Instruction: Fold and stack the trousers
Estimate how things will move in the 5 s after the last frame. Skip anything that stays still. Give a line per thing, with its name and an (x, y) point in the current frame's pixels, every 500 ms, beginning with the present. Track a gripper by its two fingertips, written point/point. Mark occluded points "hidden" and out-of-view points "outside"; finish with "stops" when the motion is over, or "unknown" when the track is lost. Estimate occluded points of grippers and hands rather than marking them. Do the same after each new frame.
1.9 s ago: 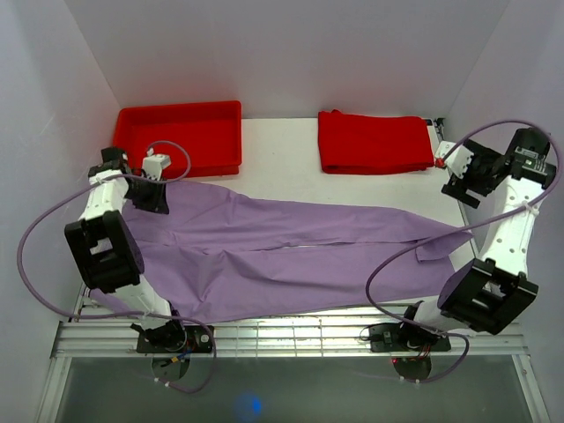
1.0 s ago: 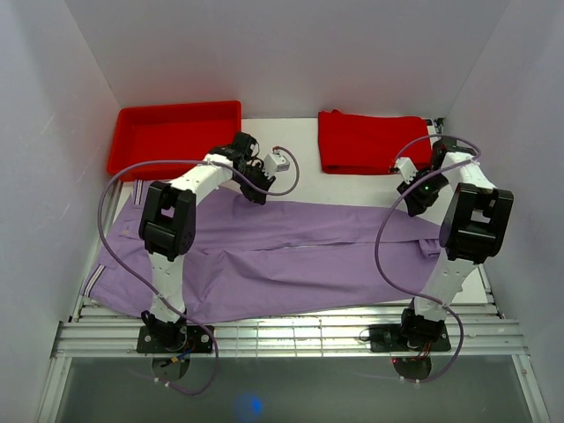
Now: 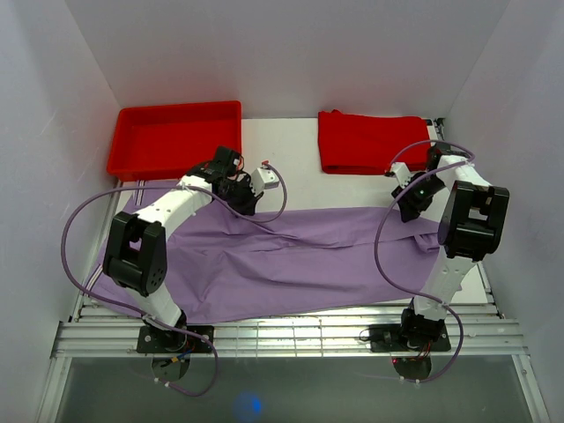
purple trousers: (263, 256) (263, 256) (248, 260) (252, 259) (258, 257) (263, 256) (267, 254) (269, 251) stops
robot's left gripper: (254, 213)/(254, 213) (245, 220)/(245, 220) (231, 263)/(231, 263) (240, 236)/(242, 242) (248, 222)/(252, 231) (223, 221)/(230, 226) (211, 240)/(219, 243) (210, 230)/(219, 233) (209, 205)/(216, 205) (174, 197)/(180, 196) (155, 187)/(170, 186)
robot's right gripper: (403, 221)/(409, 214) (410, 222)/(410, 222) (412, 288)/(411, 258) (415, 262)/(421, 243) (408, 259)/(414, 242) (407, 241)/(407, 241) (430, 189)/(430, 189) (422, 200)/(437, 182) (419, 227)/(428, 218) (413, 223)/(429, 210) (415, 247)/(426, 234)

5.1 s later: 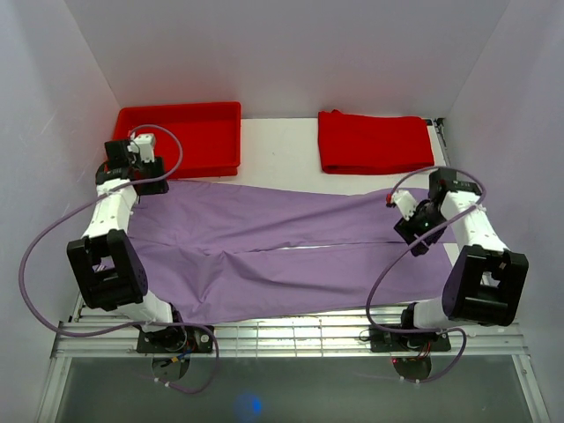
purple trousers: (271, 249) (282, 250) (284, 248) (285, 248) (285, 248) (288, 252) stops
robot's left gripper: (152, 189)/(168, 188) (146, 230)/(162, 227) (135, 230)/(148, 224) (143, 217)/(158, 215) (159, 215)/(171, 215) (158, 226)/(170, 228) (131, 180)/(147, 188) (132, 171)/(146, 180) (124, 166)/(137, 172) (122, 179)/(136, 179) (123, 189)/(136, 187)
robot's right gripper: (414, 254)/(425, 242) (434, 291)/(445, 280) (448, 297)/(464, 285) (420, 223)/(435, 211) (407, 220)/(420, 210) (423, 234)/(436, 224) (437, 222)/(451, 207) (432, 200)/(443, 186) (431, 202)/(434, 197) (430, 202)/(430, 202) (427, 207)/(434, 198)

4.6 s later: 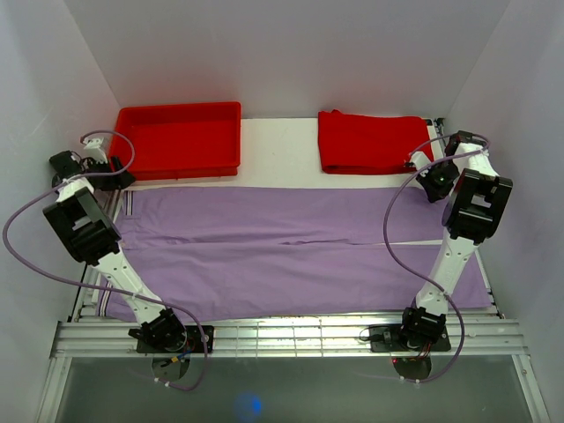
purple trousers: (290, 253) (290, 253) (290, 253) (290, 253) (290, 252) (289, 251) (283, 268) (283, 265) (283, 250) (284, 245) (284, 250)
robot's left gripper: (121, 179)/(135, 178) (125, 192)/(138, 190) (136, 193)/(136, 193) (136, 193)/(136, 193) (136, 193)/(136, 193) (130, 186)/(130, 186) (96, 219)/(96, 219) (130, 271)/(130, 271) (131, 224)/(131, 224) (111, 208)/(111, 208) (108, 232)/(125, 240)
robot's right gripper: (430, 202)/(430, 202) (426, 209)/(435, 196) (431, 207)/(444, 191) (431, 202)/(446, 188) (435, 194)/(435, 193) (440, 196)/(440, 196) (458, 252)/(458, 252) (456, 287)/(456, 287) (456, 249)/(456, 249) (468, 237)/(468, 237) (463, 257)/(463, 257)

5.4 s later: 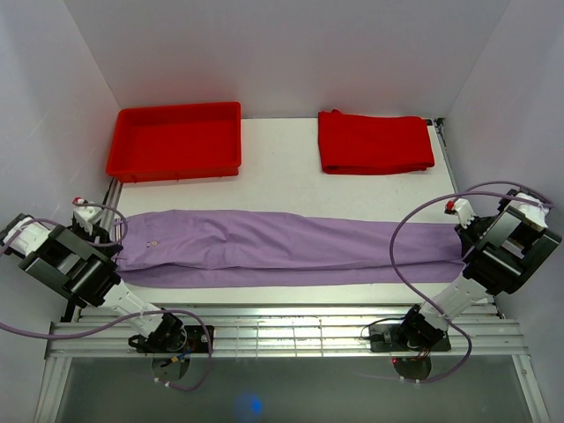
purple trousers: (284, 250) (284, 250) (284, 250) (285, 246) (290, 229) (284, 231) (275, 236) (273, 236) (271, 236) (272, 237) (276, 241)
robot's left gripper: (106, 231)/(122, 246) (109, 247)/(124, 264) (118, 261)/(128, 273) (121, 248)/(121, 248) (112, 153)/(113, 154) (102, 192)/(102, 192) (116, 231)/(116, 232) (98, 220)/(109, 235) (122, 220)/(132, 231) (127, 237)/(134, 242) (129, 220)/(144, 228)
robot's right gripper: (464, 255)/(464, 255) (466, 253)/(466, 253) (467, 250)/(467, 250) (469, 242)/(469, 242) (474, 181)/(474, 181) (465, 230)/(465, 229) (461, 261)/(461, 261) (475, 259)/(488, 238) (440, 263)/(449, 253) (448, 270)/(455, 264) (436, 232)/(449, 221)

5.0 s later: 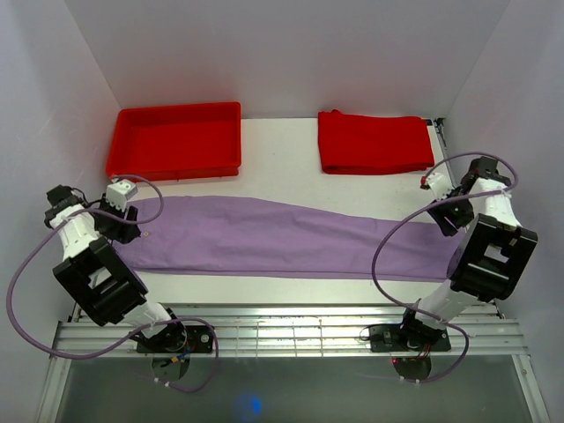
robot's left gripper: (126, 224)/(141, 232) (169, 243)/(177, 248) (164, 263)/(169, 268) (208, 218)/(213, 233) (299, 263)/(300, 273) (337, 267)/(337, 273) (339, 270)/(339, 279) (339, 271)/(339, 278) (339, 277)/(339, 277) (338, 279)/(338, 279) (339, 283)/(339, 283)
robot's right gripper: (445, 235)/(457, 223) (411, 254)/(417, 247) (411, 263)/(425, 250) (386, 216)/(392, 209) (371, 235)/(376, 231) (372, 233)/(375, 231) stops

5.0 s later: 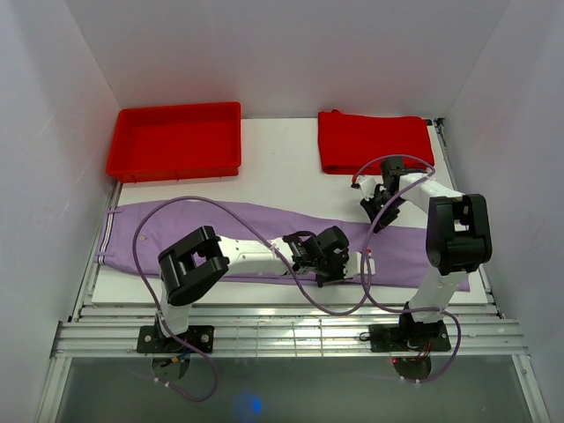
purple trousers: (269, 247) (269, 247) (273, 247) (291, 247) (295, 248) (295, 248) (296, 251) (303, 257) (306, 260) stops
robot's left gripper: (339, 282)/(339, 282) (337, 281)/(338, 292) (283, 216)/(292, 232) (230, 251)/(242, 257) (228, 196)/(239, 208) (219, 201)/(227, 209) (221, 213)/(221, 213) (216, 244)/(216, 244) (217, 257)/(217, 257) stops
robot's right gripper: (375, 233)/(376, 233) (375, 232)/(376, 231) (382, 236)/(391, 229) (409, 262)/(417, 254) (391, 221)/(400, 211) (311, 201)/(316, 193) (287, 209)/(291, 201) (281, 203)/(283, 199) (260, 225)/(261, 223) (236, 235)/(243, 225) (228, 240)/(228, 239)

